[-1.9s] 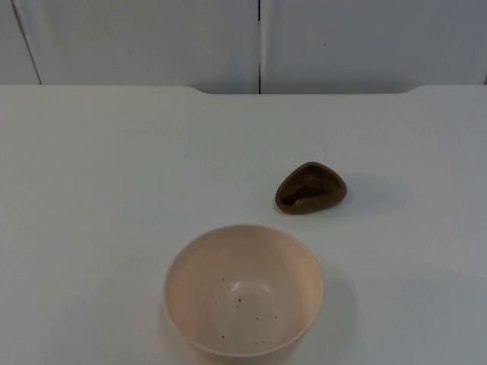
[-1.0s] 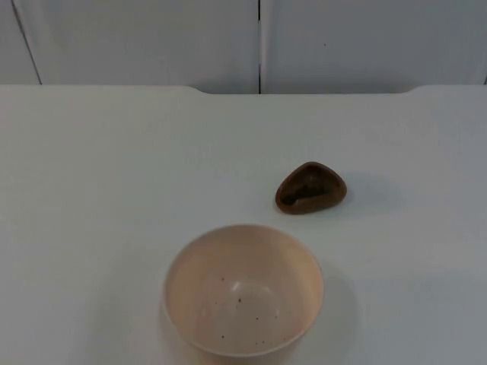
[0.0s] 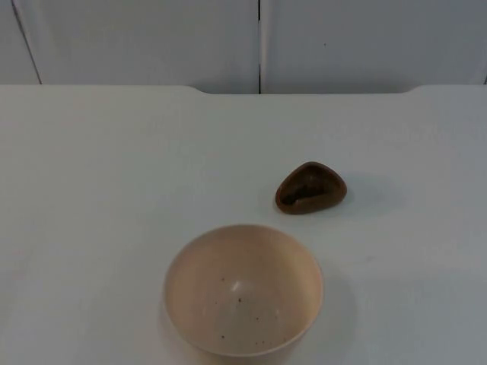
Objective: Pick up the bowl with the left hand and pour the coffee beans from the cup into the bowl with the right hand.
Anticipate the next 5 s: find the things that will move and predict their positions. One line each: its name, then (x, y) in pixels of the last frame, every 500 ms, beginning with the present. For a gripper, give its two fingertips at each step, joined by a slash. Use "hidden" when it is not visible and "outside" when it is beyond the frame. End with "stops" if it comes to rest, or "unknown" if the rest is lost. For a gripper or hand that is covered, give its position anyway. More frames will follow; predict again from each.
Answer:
pale pink bowl: (243, 294) (243, 294) (243, 294) (243, 294) (243, 294) (243, 294) (243, 294) (239, 291) (218, 267) (204, 211) (198, 182)
robot's left gripper: outside outside/(13, 94) outside/(42, 116) (68, 198)/(145, 191) (118, 233)/(193, 228) (129, 259)/(199, 261) (137, 264)/(201, 264) (143, 269)/(194, 273) (167, 275)/(170, 275) (142, 209)/(143, 209) (148, 182)/(149, 182)

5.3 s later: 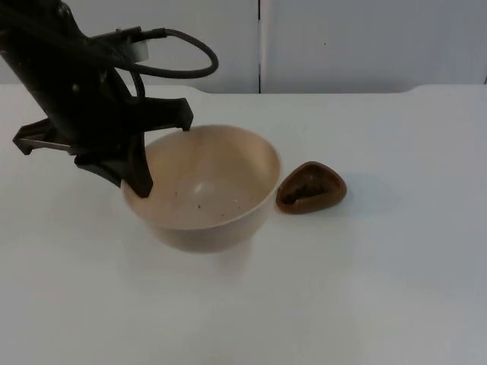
pale pink bowl: (202, 188) (197, 183) (193, 179) (190, 176) (190, 176) (190, 176) (190, 176) (190, 176) (190, 176) (190, 178) (190, 186)
robot's left gripper: (145, 193)/(146, 192) (129, 193)/(130, 193) (131, 187)/(132, 186) (132, 185)/(132, 185) (132, 185)/(132, 185) (132, 185)/(132, 185) (131, 185)/(132, 185) (131, 185)/(132, 185) (131, 185)/(132, 184) (131, 185)/(132, 185) (132, 196)/(133, 196)
robot's right gripper: outside outside outside outside outside outside (387, 22)/(451, 8) (346, 95)/(403, 76) (329, 129)/(380, 110) (323, 160)/(370, 143) (323, 172)/(366, 157)

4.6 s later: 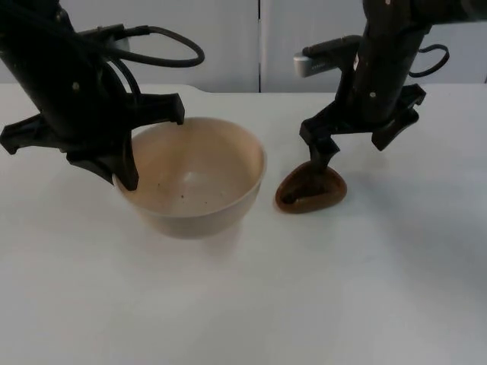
pale pink bowl: (190, 178) (190, 189) stops
brown triangular wooden cup: (311, 189) (311, 189) (314, 186) (317, 184) (321, 173) (334, 127) (347, 81) (366, 52) (340, 51) (314, 46) (291, 37)
dark coffee beans: (303, 194) (303, 194) (305, 191) (307, 189) (311, 178) (323, 132) (334, 85) (352, 57) (324, 58) (299, 55) (276, 50)
robot's left gripper: (132, 186)/(132, 186) (132, 196)/(133, 196) stops
robot's right gripper: (325, 163)/(370, 146) (324, 174)/(365, 159) (322, 173)/(359, 160) (327, 177)/(351, 169) (335, 172)/(341, 170) (340, 139)/(346, 137) (367, 74)/(373, 72) (395, 33)/(402, 31) (376, 36)/(383, 34) (302, 21)/(309, 16) outside

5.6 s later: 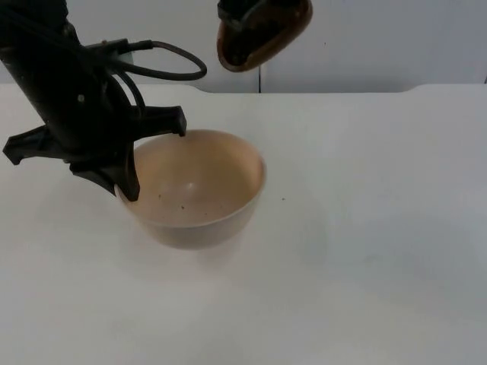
brown triangular wooden cup: (264, 27) (256, 13) (263, 21) (245, 11) (239, 4) (232, 1) (228, 0) (229, 0) (219, 0) stops
dark coffee beans: (250, 43) (241, 33) (249, 46) (231, 36) (227, 26) (224, 21) (210, 84) (191, 193) (187, 215) stops

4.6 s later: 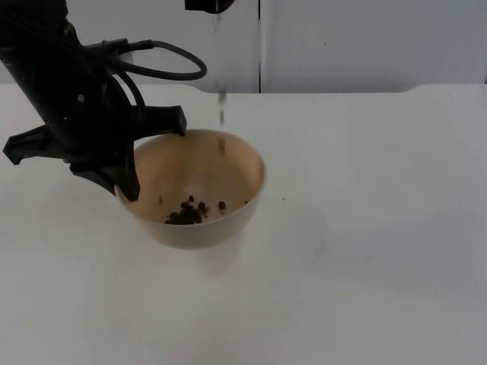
pale pink bowl: (190, 189) (190, 189) (190, 189) (190, 189) (190, 189) (189, 185) (186, 178) (183, 176) (183, 193) (182, 210) (182, 214)
brown triangular wooden cup: (217, 0) (215, 0) (229, 0) (251, 4) (274, 27) (309, 77) (350, 136) (385, 189) (392, 216) (399, 243) (400, 248)
dark coffee beans: (187, 214) (188, 214) (189, 214) (189, 214) (189, 214) (187, 210) (184, 204) (181, 202) (181, 218) (181, 233) (182, 236)
robot's left gripper: (133, 196)/(134, 196) (133, 196)/(134, 196) (133, 196)/(134, 196) (133, 196)/(134, 196) (133, 196)/(134, 196) (133, 196)/(134, 196) (137, 184)/(138, 183) (127, 174)/(128, 174) (128, 199)/(128, 199) (131, 216)/(132, 216) (128, 217)/(135, 218)
robot's right gripper: outside outside outside outside outside (328, 23)/(334, 20) (376, 59)/(383, 57) (416, 187)/(423, 186) (429, 227)/(436, 226) (429, 239)/(437, 238) (430, 241)/(437, 240)

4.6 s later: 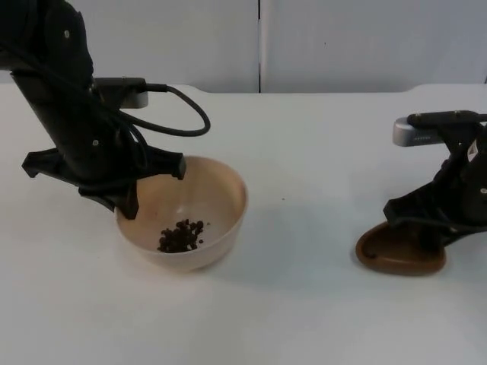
robot's left gripper: (131, 216)/(132, 216) (121, 219)/(142, 220) (110, 181)/(156, 181) (83, 69)/(136, 66) outside outside outside outside outside outside outside
robot's right gripper: (429, 240)/(437, 239) (430, 241)/(437, 240) (411, 231)/(452, 227) (436, 134)/(483, 130) outside outside outside outside outside outside outside

